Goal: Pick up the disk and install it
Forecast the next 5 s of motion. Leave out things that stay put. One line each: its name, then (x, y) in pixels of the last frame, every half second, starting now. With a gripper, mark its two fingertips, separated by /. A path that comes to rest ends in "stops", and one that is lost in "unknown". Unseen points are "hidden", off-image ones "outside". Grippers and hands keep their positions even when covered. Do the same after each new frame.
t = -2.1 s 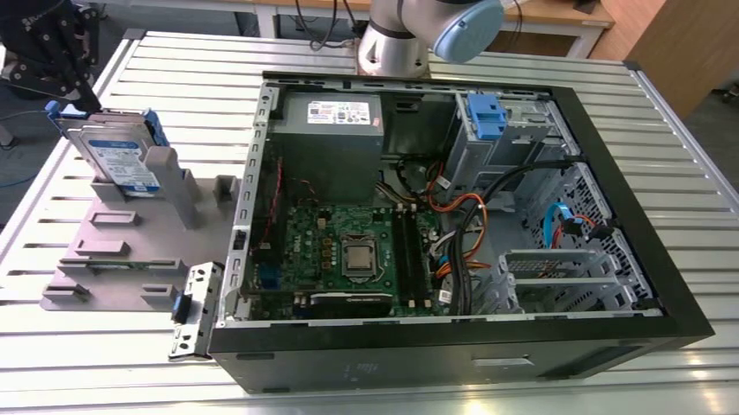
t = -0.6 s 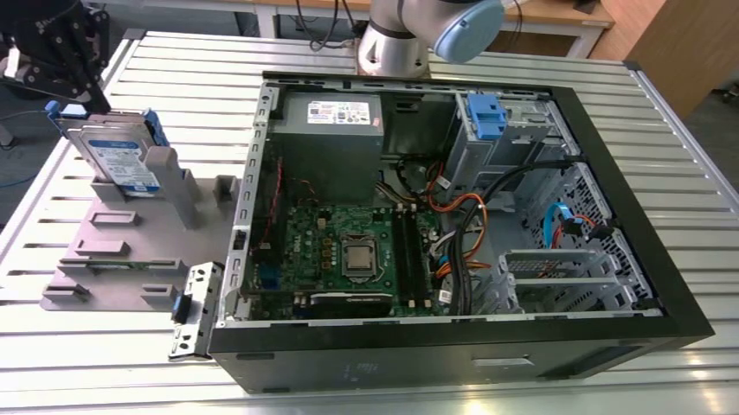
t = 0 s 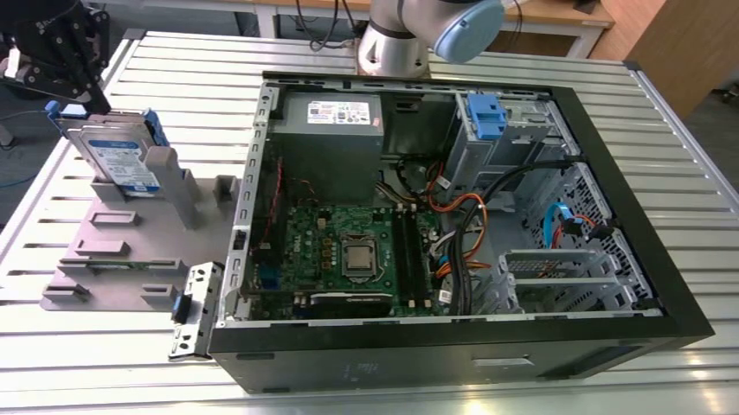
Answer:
black robot gripper: (100, 114)/(106, 111) (100, 114)/(106, 111) (97, 117)/(109, 106) (92, 122)/(113, 99) (93, 125)/(115, 100) (93, 129)/(117, 101) (93, 132)/(120, 101) (95, 134)/(121, 103) (96, 136)/(122, 105) stops

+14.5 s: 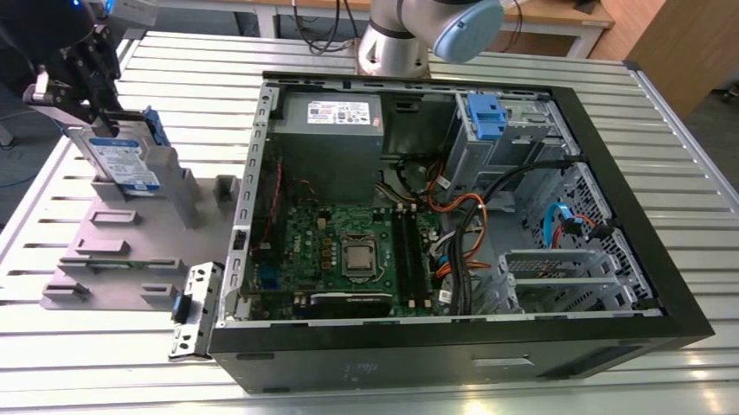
hard disk in blue caddy: (124, 152) (124, 152) (123, 152) (123, 150) (120, 146) (117, 141) (117, 139) (116, 138) (115, 136) stops
black robot gripper: (112, 136)/(121, 120) (111, 136)/(121, 120) (111, 136)/(121, 119) (110, 134)/(120, 118) (107, 130)/(117, 114) (101, 123)/(112, 107) (100, 122)/(111, 105) (100, 121)/(110, 104) (98, 118)/(108, 102) (96, 116)/(106, 100) (94, 114)/(104, 98)

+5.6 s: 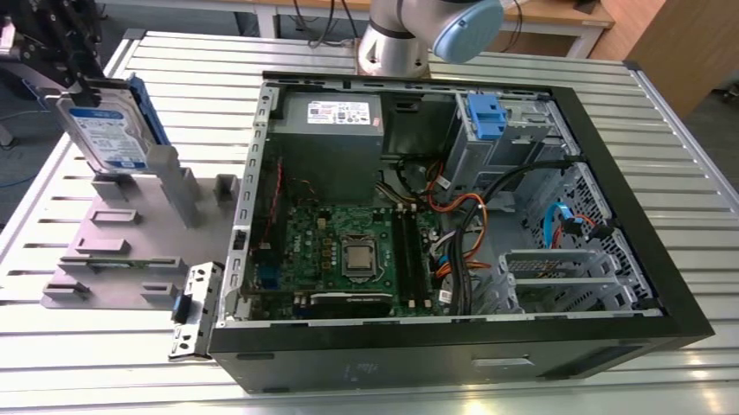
hard disk in blue caddy: (107, 126) (105, 122) (103, 119) (103, 118) (99, 113) (95, 106) (92, 100) (87, 91) (83, 83) (80, 77) (77, 71)
black robot gripper: (88, 106)/(98, 90) (84, 101)/(95, 85) (82, 98)/(93, 82) (81, 97)/(91, 81) (76, 91)/(87, 75) (70, 82)/(81, 66) (65, 73)/(76, 57) (58, 63)/(68, 47) (52, 54)/(62, 38) (47, 46)/(58, 30) (42, 39)/(53, 22)

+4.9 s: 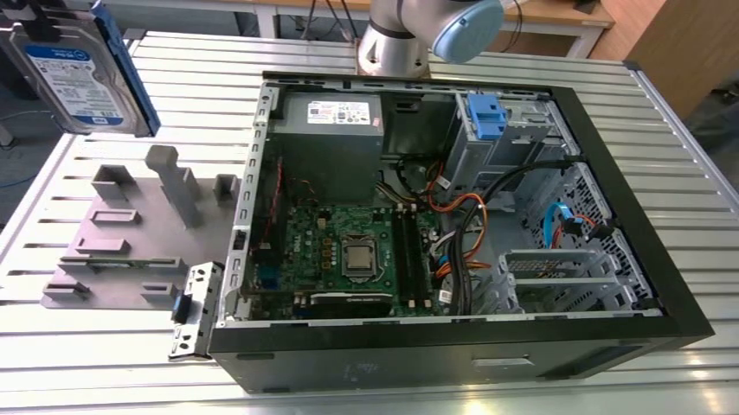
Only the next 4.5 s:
hard disk in blue caddy: (77, 73) (75, 66) (74, 65) (72, 60) (67, 52) (62, 42) (58, 33) (54, 25) (52, 21) (50, 17)
black robot gripper: (44, 40)/(54, 24) (38, 33)/(48, 17) (37, 31)/(48, 15) (33, 26)/(44, 10) (27, 15)/(37, 0) outside outside outside outside outside

